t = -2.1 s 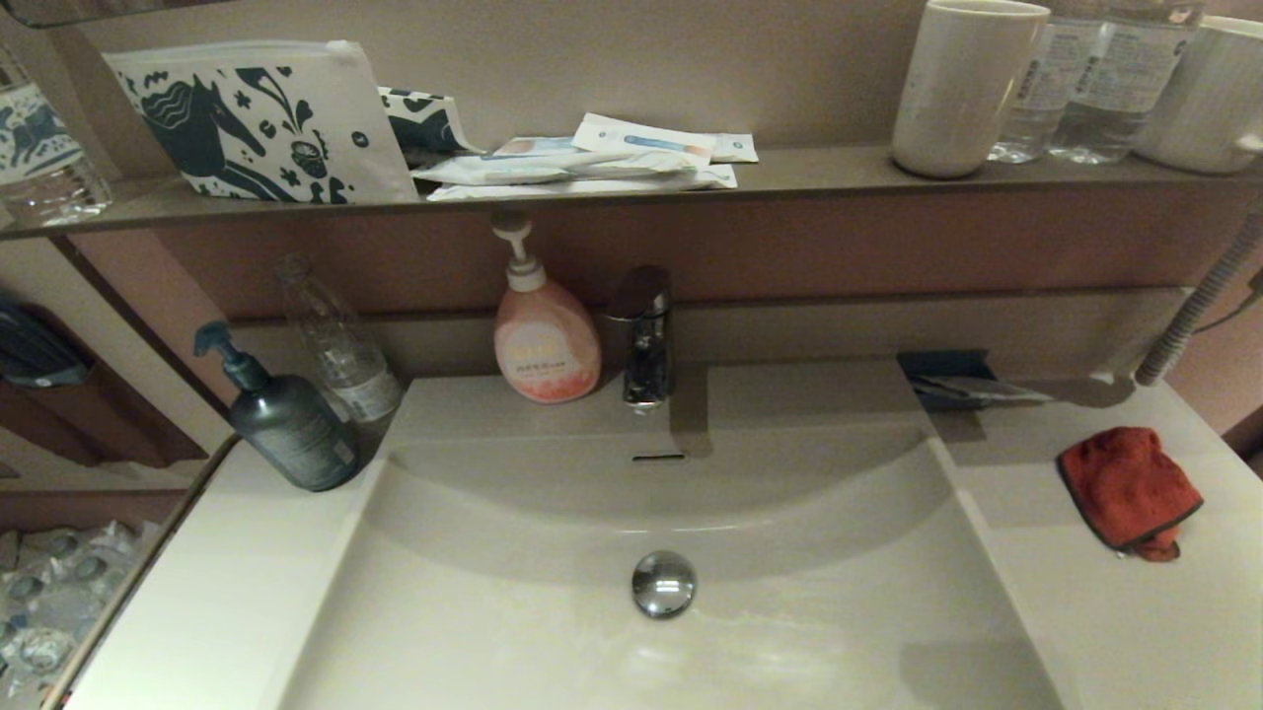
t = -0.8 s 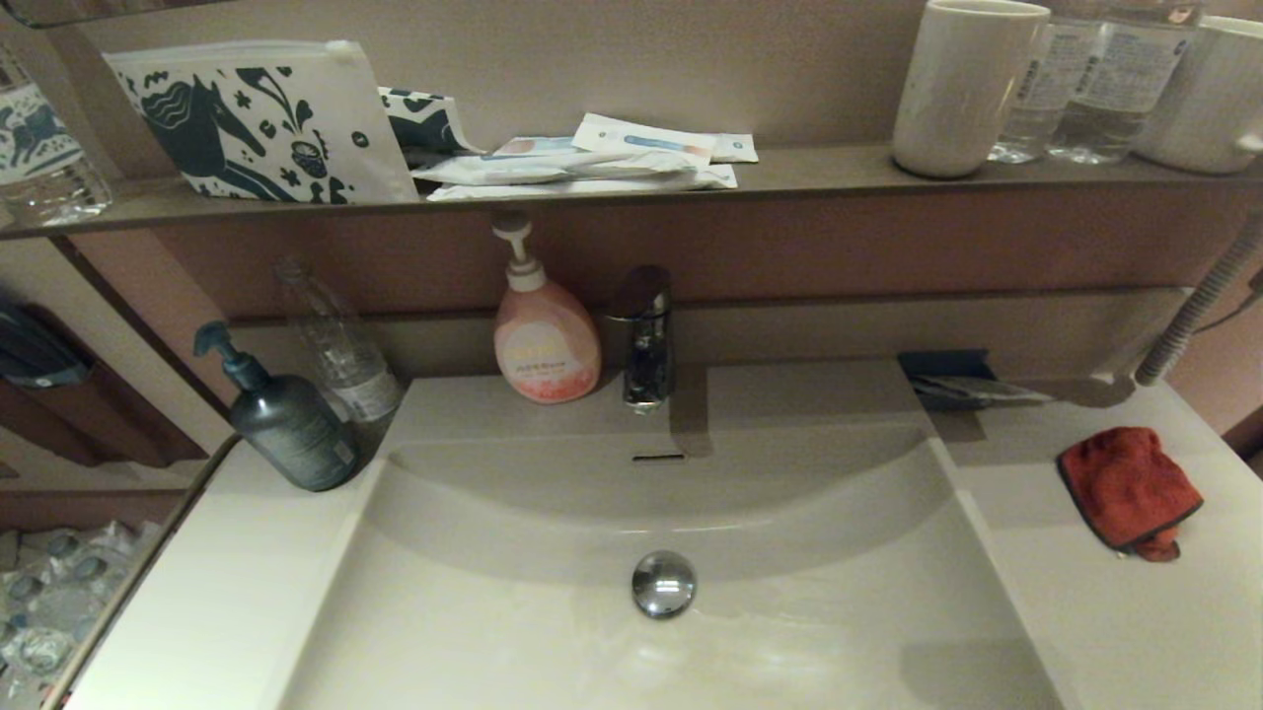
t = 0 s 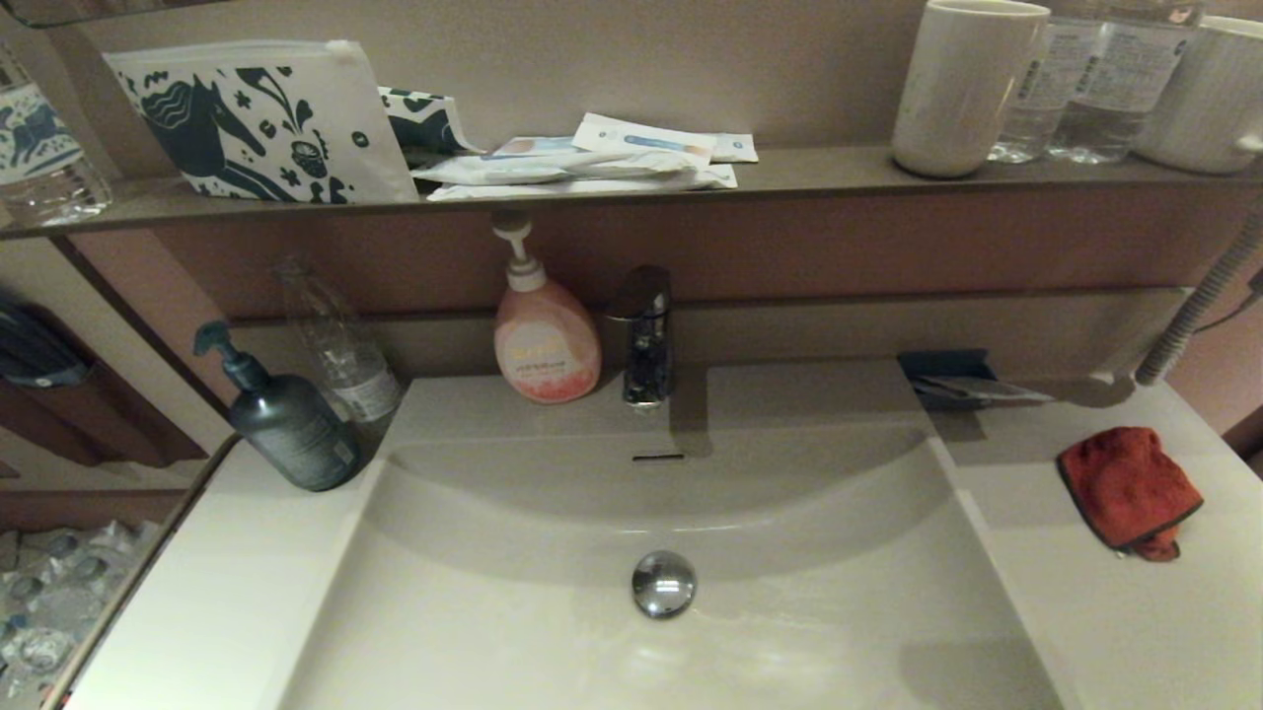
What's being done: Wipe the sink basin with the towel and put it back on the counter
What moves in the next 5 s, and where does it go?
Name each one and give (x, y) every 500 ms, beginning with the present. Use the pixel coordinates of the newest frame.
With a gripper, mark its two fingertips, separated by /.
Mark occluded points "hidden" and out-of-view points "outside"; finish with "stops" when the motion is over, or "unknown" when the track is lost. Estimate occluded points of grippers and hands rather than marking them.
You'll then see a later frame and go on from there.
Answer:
robot's left gripper: outside (219, 574)/(220, 576) (378, 456)/(379, 457) (529, 392)/(530, 392) (603, 360)/(605, 361) (663, 350)/(665, 350) (671, 351)/(673, 352) (653, 329)/(654, 330) (641, 304)/(643, 305) (639, 281)/(641, 282) (635, 266)/(637, 266)

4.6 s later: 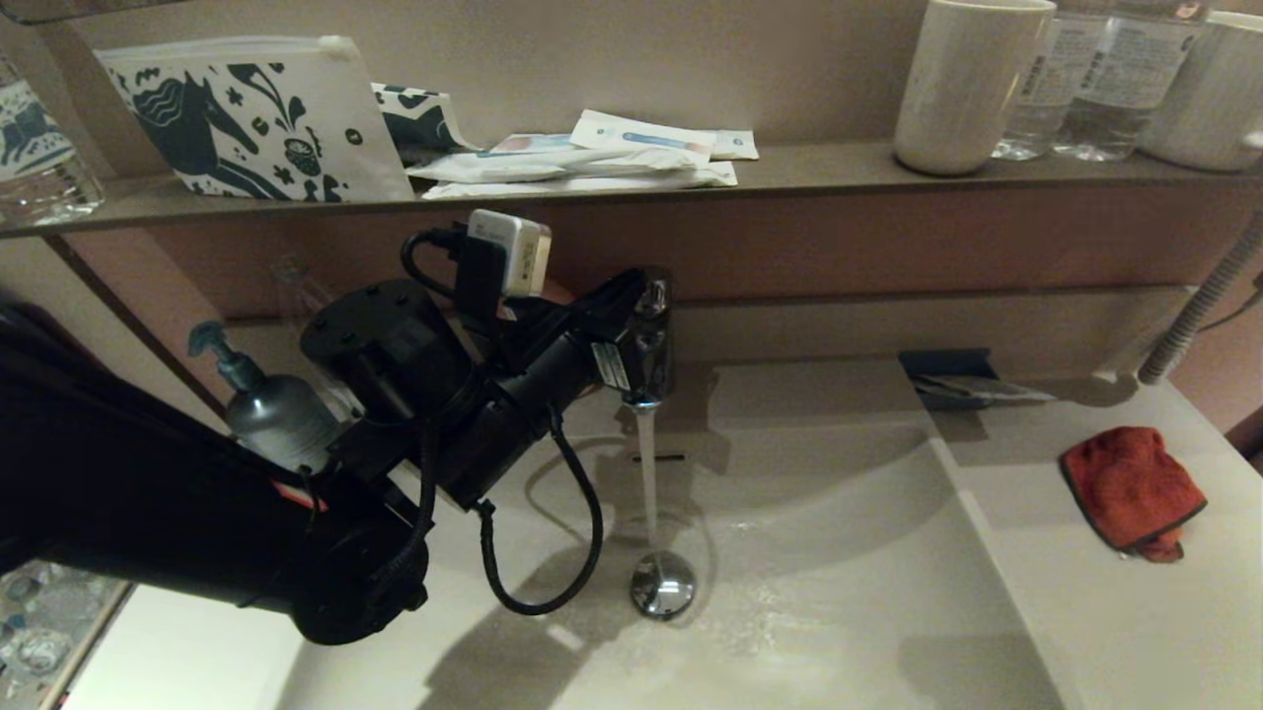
robot's left gripper: (641, 280)/(643, 280) (637, 262)/(639, 263) (666, 242)/(668, 243) (673, 281)/(675, 282) (666, 327)/(668, 328) (659, 291)/(661, 292) (623, 262)/(625, 263) (621, 275)/(623, 276) (623, 306)/(625, 307) (549, 333)/(550, 334) (363, 367)/(366, 368)

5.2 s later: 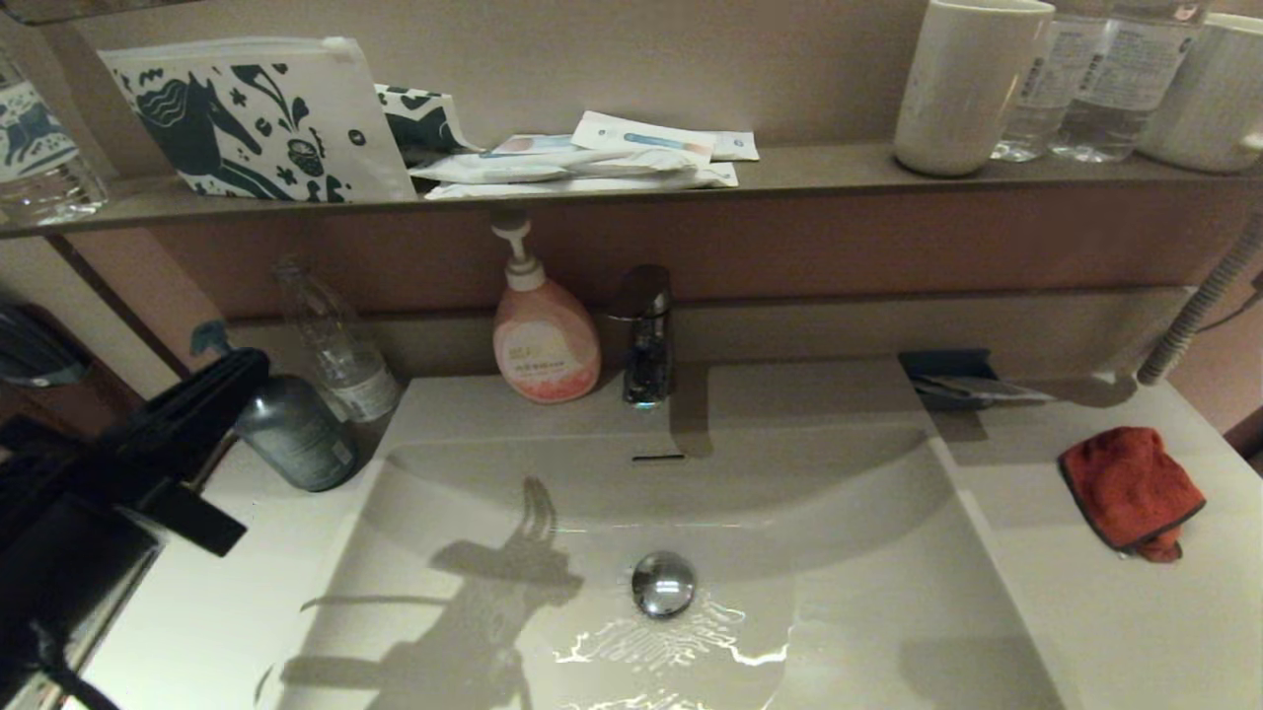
robot's left gripper: (262, 363)/(265, 364) (72, 491)/(75, 492) outside/(2, 627) outside outside stops

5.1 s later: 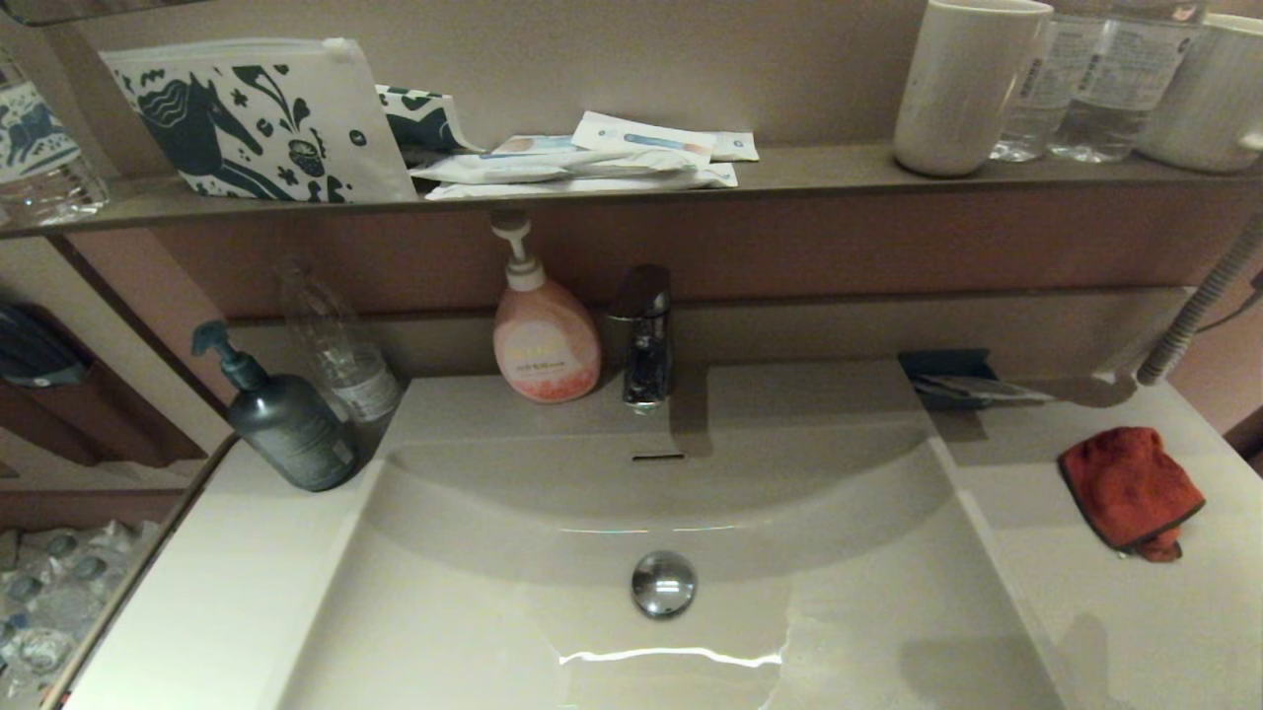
red towel: (1129, 489) (1129, 489) (1129, 489) (1130, 489) (1132, 489) (1133, 487) (1181, 484) (1175, 499) (1037, 554) (879, 647) (781, 695)
robot's right gripper: outside (1256, 496)/outside (1178, 479)/outside (1121, 470)/(1218, 472) (1087, 466)/(1184, 473) (1095, 466)/(1136, 470) (1169, 460)/(1173, 461) (1168, 462)/(1173, 462) (1013, 498)/(1018, 498) (850, 600)/(854, 600) (766, 646)/(770, 646)

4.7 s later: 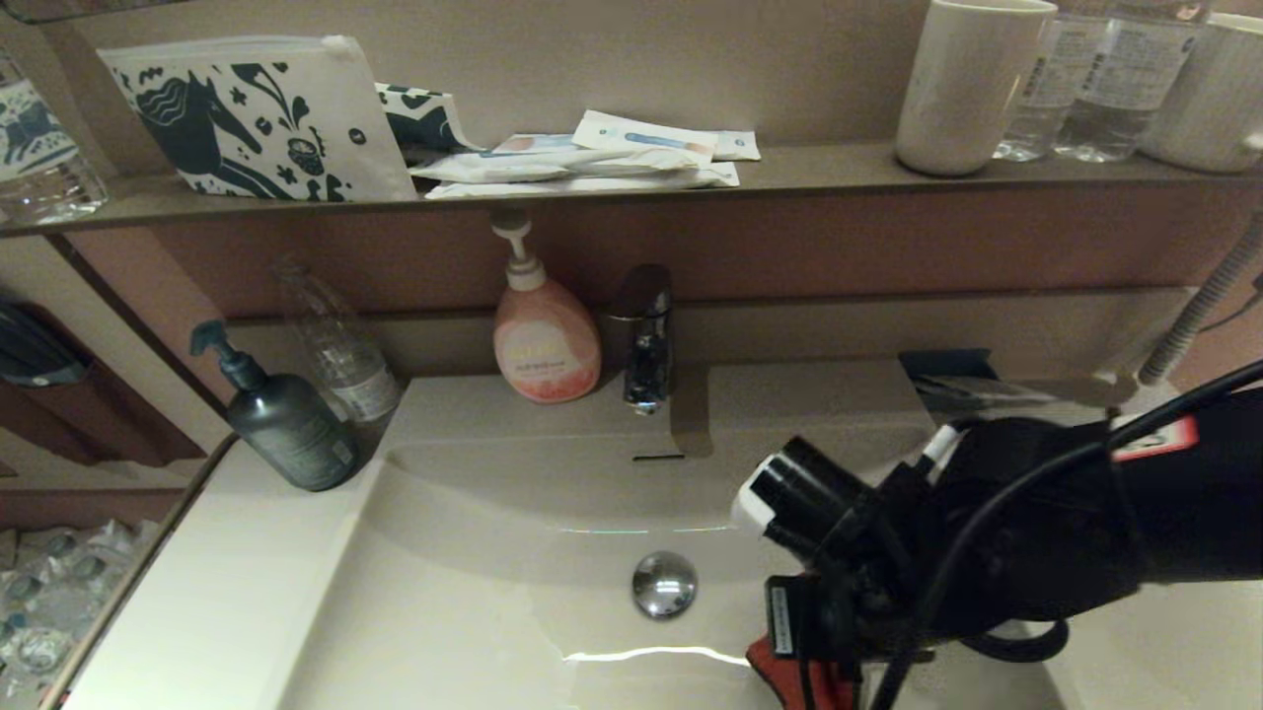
red towel: (825, 690) (743, 698) (660, 707) (624, 687) (617, 650) (610, 612) (621, 598) (679, 566) (763, 610) (781, 691) hidden
robot's right gripper: (804, 629)/(809, 629) (741, 659)/(744, 659) (643, 678)/(647, 678) (549, 654)/(553, 653) (540, 593)/(544, 591) (601, 543)/(604, 542) (649, 535)/(652, 535) (732, 544)/(735, 544) (825, 593)/(829, 593) (819, 703)/(823, 702) outside

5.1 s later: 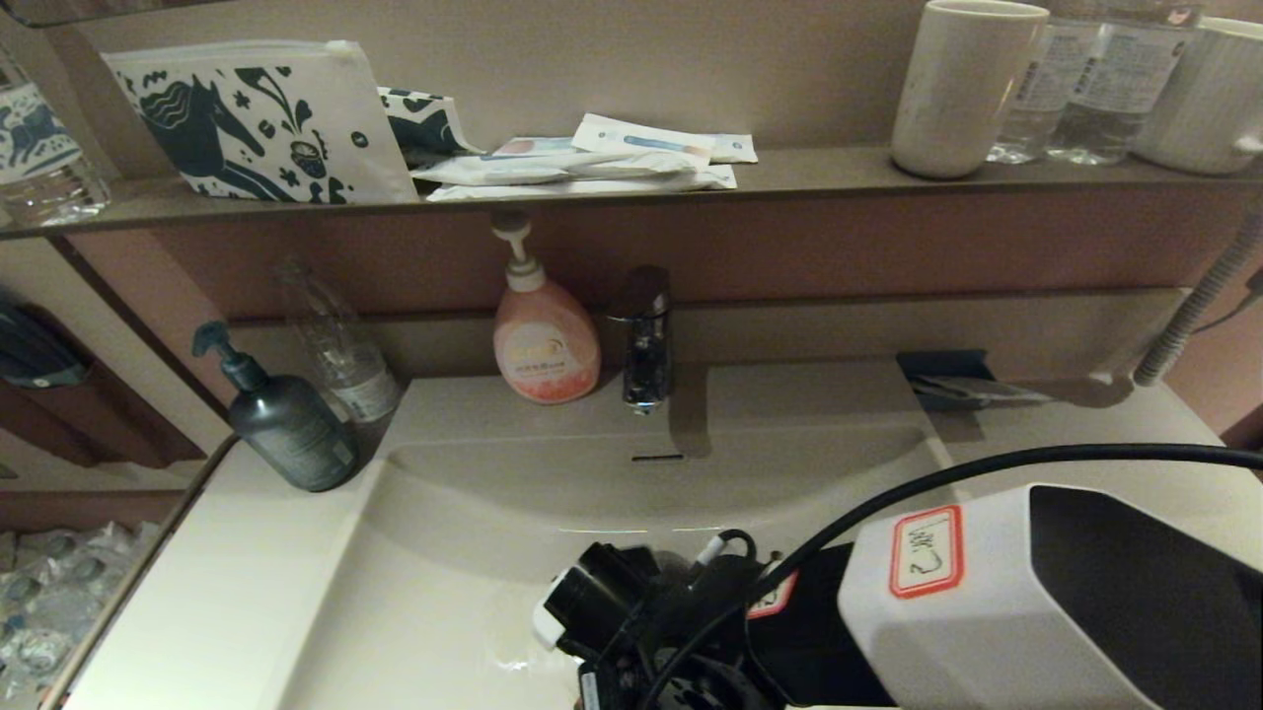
red towel: hidden hidden (549, 665) (592, 618) (657, 566) (761, 581) hidden hidden (596, 706) (629, 697) (756, 700)
robot's right gripper: outside (568, 651)/(572, 650) (573, 585)/(576, 585) (627, 555)/(630, 554) (725, 557)/(728, 557) (826, 565)/(829, 565) (892, 692)/(896, 691) outside (620, 687)/(624, 687) (692, 665)/(695, 664) (819, 671)/(823, 670)

